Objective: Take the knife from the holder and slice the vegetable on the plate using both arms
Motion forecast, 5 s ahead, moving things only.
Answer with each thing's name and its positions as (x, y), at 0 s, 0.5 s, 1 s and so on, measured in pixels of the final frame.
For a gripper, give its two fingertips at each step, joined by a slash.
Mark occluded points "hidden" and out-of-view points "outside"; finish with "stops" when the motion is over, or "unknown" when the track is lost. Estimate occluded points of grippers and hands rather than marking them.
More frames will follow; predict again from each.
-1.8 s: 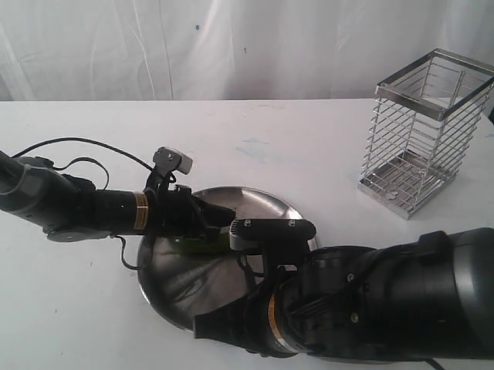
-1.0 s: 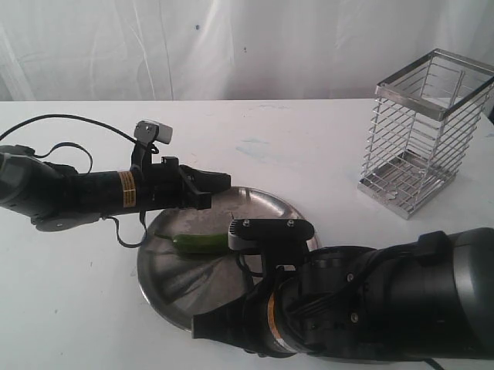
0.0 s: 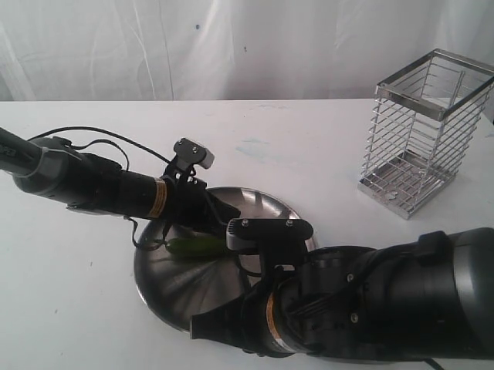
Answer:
black knife: (246, 280) (246, 285) (251, 292) (253, 294) (255, 295) (256, 296) (259, 296) (259, 280) (240, 280) (226, 281) (227, 275)
robot's left gripper: (236, 224)/(237, 225) (234, 227)/(236, 228) (244, 217)/(246, 217) (245, 229)/(247, 230) (250, 236)/(252, 237) (247, 226)/(249, 227) (245, 193)/(247, 194) (226, 168)/(228, 168) (192, 167)/(194, 168) (64, 148)/(67, 148) (129, 183)/(132, 183)
robot's right gripper: (244, 326)/(260, 324) (250, 336)/(266, 334) (252, 346)/(269, 345) (252, 347)/(269, 345) (260, 350)/(277, 348) (261, 350)/(277, 348) (263, 353)/(280, 351) (259, 329)/(276, 328) (241, 339)/(259, 336) (240, 355)/(258, 349) (241, 350)/(259, 344)

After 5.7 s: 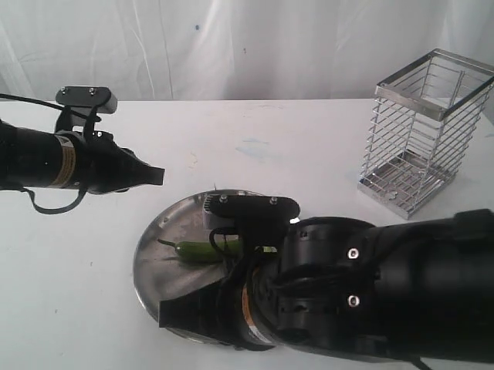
black knife: (228, 267) (235, 267) (239, 270) (240, 275) (241, 281) (249, 268) (247, 267) (245, 271) stops
robot's left gripper: (152, 175)/(155, 175) (168, 180)/(170, 180) (168, 180)/(171, 180) (168, 180)/(171, 180) (190, 178)/(192, 177) (187, 173)/(189, 173) (174, 172)/(176, 172) (174, 172)/(176, 171) (182, 172)/(185, 171) stops
robot's right gripper: (224, 315)/(242, 314) (220, 314)/(237, 317) (225, 322)/(242, 324) (229, 329)/(246, 331) (229, 332)/(246, 333) (244, 319)/(261, 319) (241, 317)/(258, 317) (239, 323)/(256, 322) (243, 326)/(260, 326) (238, 325)/(255, 324) (236, 327)/(253, 326)

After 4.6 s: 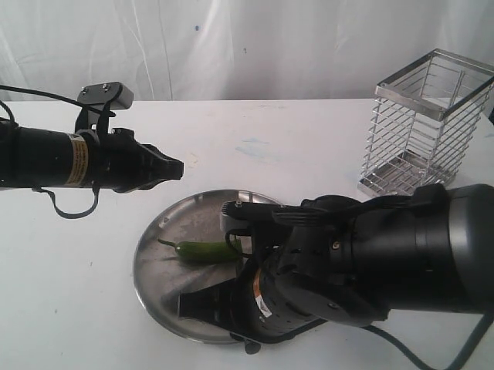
round steel plate: (225, 266) (225, 266) (225, 266) (225, 266) (222, 267) (211, 272) stops
green chili pepper: (205, 251) (205, 251) (205, 251) (205, 251) (202, 253) (190, 259) (188, 262) (186, 264) (186, 261) stops
black knife: (243, 271) (243, 274) (243, 274) (243, 274) (241, 274) (230, 276) (231, 285) (233, 293) (240, 295) (260, 288) (263, 261)
robot's left gripper: (183, 171)/(185, 171) (185, 171)/(187, 171) (218, 180)/(219, 179) (232, 204)/(234, 203) (241, 220)/(243, 220) (224, 233)/(226, 234) (222, 241)/(224, 241) (224, 245)/(226, 245) (227, 241)/(229, 241) (213, 160)/(215, 159) (190, 121)/(192, 121)
robot's right gripper: (236, 324)/(253, 324) (235, 327)/(252, 326) (235, 327)/(252, 326) (235, 327)/(252, 326) (235, 327)/(252, 327) (232, 326)/(248, 325) (238, 342)/(255, 341) (243, 358)/(261, 357) (244, 364)/(262, 362) (256, 353)/(273, 352) (270, 299)/(287, 296)

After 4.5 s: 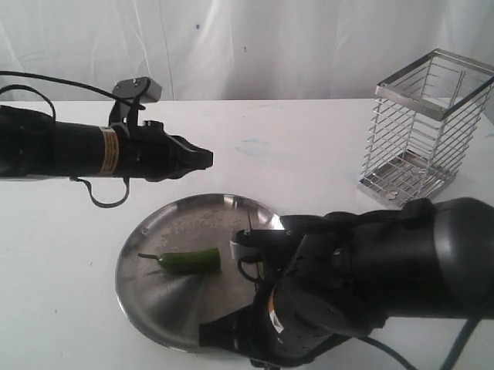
black knife: (260, 288) (263, 261) (266, 234) (248, 240) (225, 254) stops
robot's left gripper: (213, 160)/(215, 159) (190, 121)/(192, 121) (74, 149)/(77, 149) (86, 166)/(89, 166) (88, 166)/(91, 166) (88, 166)/(91, 166) (86, 179)/(89, 179) stops
robot's right gripper: (256, 353)/(273, 352) (270, 299)/(287, 296) (270, 288)/(285, 285) (259, 301)/(273, 299) (250, 291)/(271, 289) (333, 222)/(334, 221) (394, 209)/(394, 209) outside outside stops

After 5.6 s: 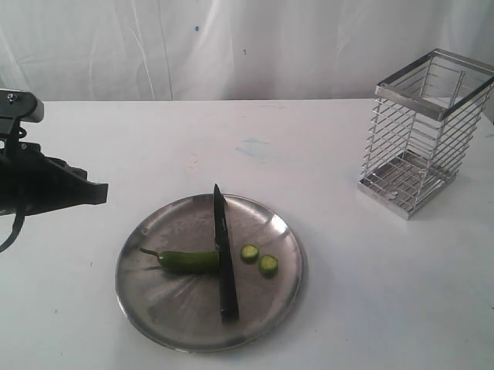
robot's left gripper: (86, 179)/(89, 179) (86, 179)/(89, 179) (86, 179)/(89, 179) (65, 148)/(68, 148) outside outside outside outside outside outside outside

